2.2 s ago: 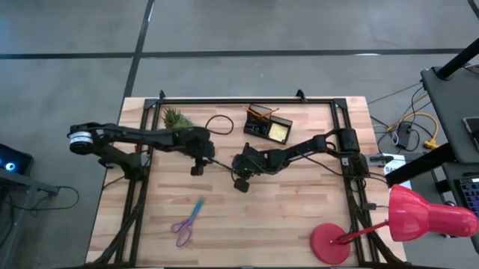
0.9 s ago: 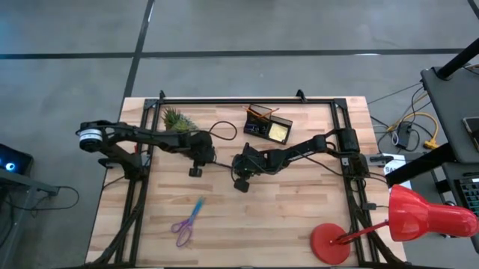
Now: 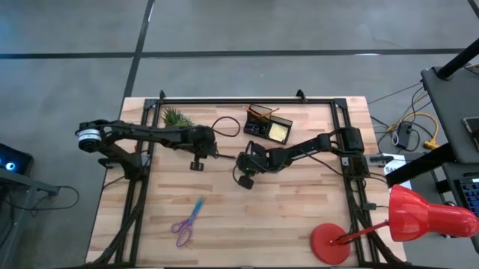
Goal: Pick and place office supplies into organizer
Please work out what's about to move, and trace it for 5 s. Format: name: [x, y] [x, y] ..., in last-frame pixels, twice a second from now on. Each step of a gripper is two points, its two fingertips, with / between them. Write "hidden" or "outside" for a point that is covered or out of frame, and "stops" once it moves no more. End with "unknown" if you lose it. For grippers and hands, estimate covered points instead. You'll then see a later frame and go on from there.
black pen: [224, 156] [224, 156] [224, 156] [224, 156] [220, 158] [215, 162] stops
robot's left gripper: [212, 151]/[212, 151] [216, 146]/[215, 151] [213, 149]/[211, 155] [216, 154]/[216, 154] [210, 153]/[210, 153] [209, 148]/[209, 148] [206, 152]/[206, 152] [205, 153]/[205, 153] [206, 152]/[206, 152] [206, 149]/[206, 149] [201, 148]/[201, 148]
robot's right gripper: [242, 167]/[242, 167] [241, 167]/[241, 167] [240, 168]/[241, 168] [240, 168]/[240, 168] [235, 155]/[235, 155] [234, 166]/[234, 165] [226, 165]/[226, 165] [228, 163]/[228, 163] stops

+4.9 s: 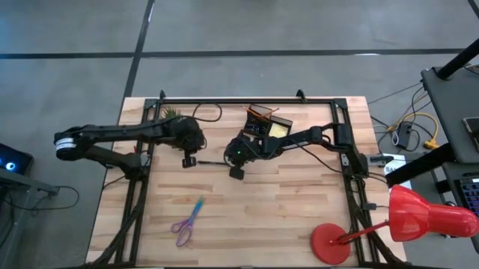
robot's left gripper: [202, 147]/[202, 147] [199, 150]/[199, 150] [202, 149]/[202, 149] [202, 149]/[202, 149] [199, 152]/[199, 152] [199, 163]/[199, 163] stops

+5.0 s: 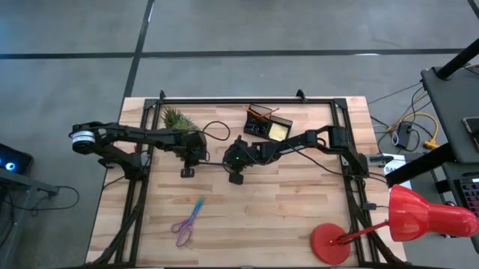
black pen: [210, 164] [213, 152] [229, 129] [245, 106] hidden hidden hidden [256, 112] stops
robot's left gripper: [201, 162]/[201, 163] [201, 149]/[201, 150] [208, 106]/[208, 107] [232, 87]/[232, 87] [241, 95]/[240, 95] [252, 97]/[249, 99] [245, 90]/[243, 93] [207, 138]/[208, 142] [181, 198]/[182, 202] [178, 233]/[180, 236] [178, 235]/[183, 240]
robot's right gripper: [227, 165]/[227, 164] [244, 158]/[244, 157] [268, 164]/[269, 164] [275, 169]/[275, 169] [270, 172]/[270, 172] [272, 174]/[272, 174] [272, 174]/[273, 174] [272, 167]/[272, 167] [268, 166]/[269, 165] stops

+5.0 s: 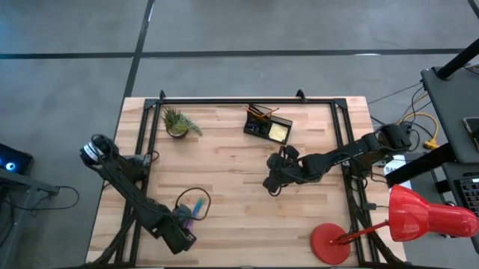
purple and blue scissors: [187, 224] [188, 223] [188, 220] [187, 194] [196, 158] [224, 109] [232, 99] [235, 99] [239, 100] [242, 101] [246, 102]
robot's left gripper: [178, 235]/[183, 240] [178, 231]/[184, 238] [181, 227]/[184, 230] [182, 204]/[183, 206] [181, 156]/[180, 158] [207, 100]/[206, 102] [227, 86]/[226, 88] [233, 87]/[231, 89] [237, 91]/[236, 92] [239, 89]/[237, 90] [249, 91]/[247, 93]
robot's right gripper: [268, 165]/[268, 165] [268, 165]/[268, 165] [268, 165]/[268, 165] [268, 165]/[268, 164] [271, 160]/[271, 159] [282, 166]/[282, 166] [282, 171]/[282, 171] [283, 176]/[283, 176] stops

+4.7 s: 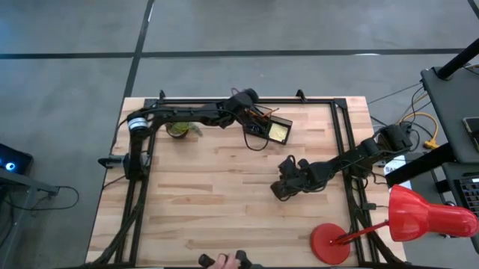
purple and blue scissors: [243, 102] [248, 103] [253, 104] stops
robot's left gripper: [242, 91]/[240, 93] [252, 95]/[249, 97] [255, 91]/[253, 94] [242, 125]/[242, 130] [220, 129]/[221, 134] [198, 137]/[197, 141] [175, 136]/[172, 141] [161, 144]/[158, 149] [166, 153]/[163, 158] [176, 158]/[173, 162] [177, 157]/[174, 161]
robot's right gripper: [280, 176]/[280, 176] [280, 177]/[280, 176] [280, 177]/[280, 176] [268, 183]/[268, 183] [254, 145]/[254, 145] [270, 123]/[270, 123] [283, 125]/[283, 125] [271, 140]/[271, 140] [289, 140]/[288, 140] [297, 148]/[297, 148] [304, 153]/[304, 152]

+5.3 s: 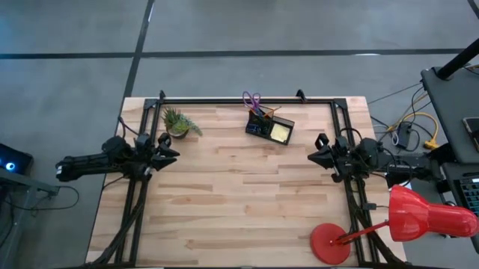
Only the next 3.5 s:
robot's left gripper: [177, 155]/[175, 159] [178, 155]/[175, 159] [177, 155]/[175, 159] [185, 160]/[183, 164] stops

